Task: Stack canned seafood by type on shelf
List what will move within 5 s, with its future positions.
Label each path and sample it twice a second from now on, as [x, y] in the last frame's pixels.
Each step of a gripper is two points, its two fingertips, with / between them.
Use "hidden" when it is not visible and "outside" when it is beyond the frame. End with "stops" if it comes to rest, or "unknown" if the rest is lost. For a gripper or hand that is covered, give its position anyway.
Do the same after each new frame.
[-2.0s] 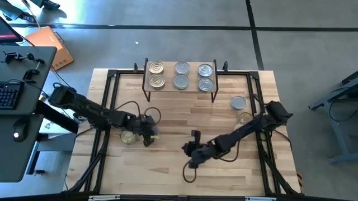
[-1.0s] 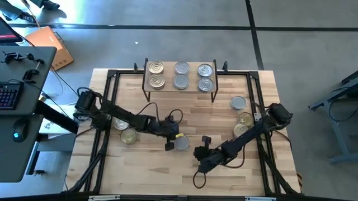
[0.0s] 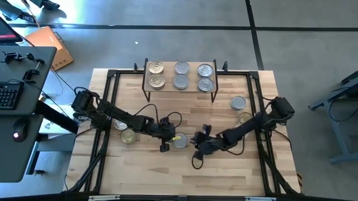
robot's left gripper: [175, 138]/[175, 138] [180, 133]/[180, 133] [180, 133]/[180, 133] [179, 131]/[179, 131] [168, 141]/[168, 141] [173, 141]/[173, 141] [171, 142]/[171, 142] [167, 140]/[167, 140] [170, 140]/[170, 140] stops
robot's right gripper: [190, 141]/[190, 139] [187, 149]/[188, 145] [185, 150]/[187, 139] [188, 148]/[189, 136] [183, 147]/[185, 134] [180, 145]/[181, 133] [179, 145]/[181, 134] [183, 148]/[184, 137] [186, 147]/[187, 135] [180, 148]/[182, 136] [180, 147]/[181, 135]

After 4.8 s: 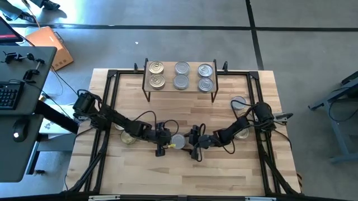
robot's left gripper: [171, 141]/[171, 141] [165, 138]/[165, 138] [166, 139]/[166, 139] [163, 137]/[163, 137] [162, 134]/[162, 134] [167, 144]/[167, 144] [170, 144]/[170, 144] [166, 141]/[166, 141] [164, 142]/[164, 142] [167, 143]/[167, 143] [167, 143]/[167, 143]
robot's right gripper: [180, 147]/[181, 135] [181, 147]/[183, 136] [181, 149]/[183, 138] [183, 149]/[185, 139] [184, 151]/[186, 140] [181, 152]/[182, 138] [176, 151]/[178, 137] [178, 150]/[180, 139] [180, 151]/[181, 140] [176, 151]/[177, 138] [173, 149]/[173, 136]

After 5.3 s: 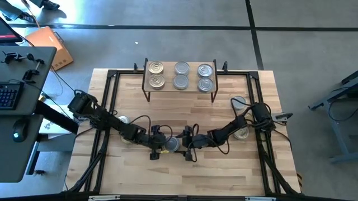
robot's left gripper: [167, 143]/[167, 143] [164, 139]/[164, 139] [159, 136]/[159, 136] [163, 138]/[163, 138] [172, 139]/[172, 139] [171, 135]/[171, 135] [172, 135]/[172, 135] [171, 140]/[171, 140] [169, 144]/[167, 148] [169, 145]/[168, 147] [168, 148]/[168, 148]
robot's right gripper: [173, 149]/[174, 137] [175, 150]/[176, 139] [177, 150]/[178, 140] [182, 149]/[182, 139] [180, 153]/[179, 143] [179, 152]/[178, 139] [176, 154]/[174, 145] [174, 147]/[174, 146] stops

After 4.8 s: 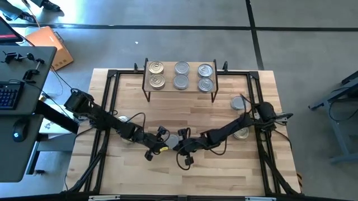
dull silver can: [172, 141] [171, 141] [172, 140] [172, 139] [173, 137] [172, 133] [173, 133] [172, 112] [178, 76] [181, 64] [181, 66]
robot's left gripper: [168, 147]/[168, 147] [169, 148]/[169, 148] [170, 147]/[170, 147] [171, 145]/[171, 145] [172, 144]/[172, 144] [173, 144]/[173, 144] [166, 144]/[166, 144] [155, 140]/[155, 140] stops
robot's right gripper: [173, 149]/[173, 149] [177, 151]/[176, 144] [180, 153]/[177, 144] [177, 147]/[175, 139] [175, 144]/[173, 136] [172, 138]/[172, 133] [174, 138]/[174, 134] [175, 124]/[175, 120] [178, 79]/[178, 74] [183, 68]/[183, 63] [182, 71]/[182, 67]

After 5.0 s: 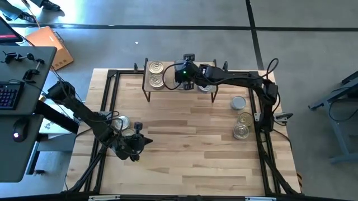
robot's left gripper: [153, 140]/[153, 140] [153, 140]/[153, 140] [153, 140]/[153, 140] [153, 140]/[153, 140] [153, 140]/[153, 140] [144, 129]/[144, 129] [127, 120]/[130, 124] [125, 118]/[129, 121] [129, 120]/[132, 123] stops
robot's right gripper: [182, 71]/[182, 67] [184, 75]/[184, 67] [185, 74]/[185, 65] [186, 73]/[186, 64] [179, 99]/[179, 90] [174, 140]/[174, 130] [175, 142]/[176, 133] stops

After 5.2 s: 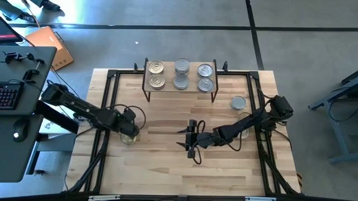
shiny can with pink and blue label: hidden hidden [140, 127] [148, 129] [149, 129] [149, 129] [154, 130] [166, 131] [169, 131] [173, 132] [174, 133]
robot's left gripper: [129, 122]/[132, 125] [130, 125]/[130, 125] [139, 129]/[139, 129] [151, 132]/[151, 132] [151, 132]/[151, 132] [151, 132]/[151, 132] [151, 131]/[151, 131] [147, 131]/[147, 131] [157, 138]/[157, 141] [168, 126]/[168, 138] [173, 126]/[173, 137]
robot's right gripper: [176, 142]/[177, 133] [176, 142]/[177, 133] [176, 141]/[177, 132] [175, 146]/[174, 137] [162, 141]/[159, 131] [153, 134]/[149, 126] [153, 135]/[152, 130] [165, 133]/[164, 127] [178, 138]/[177, 131] stops

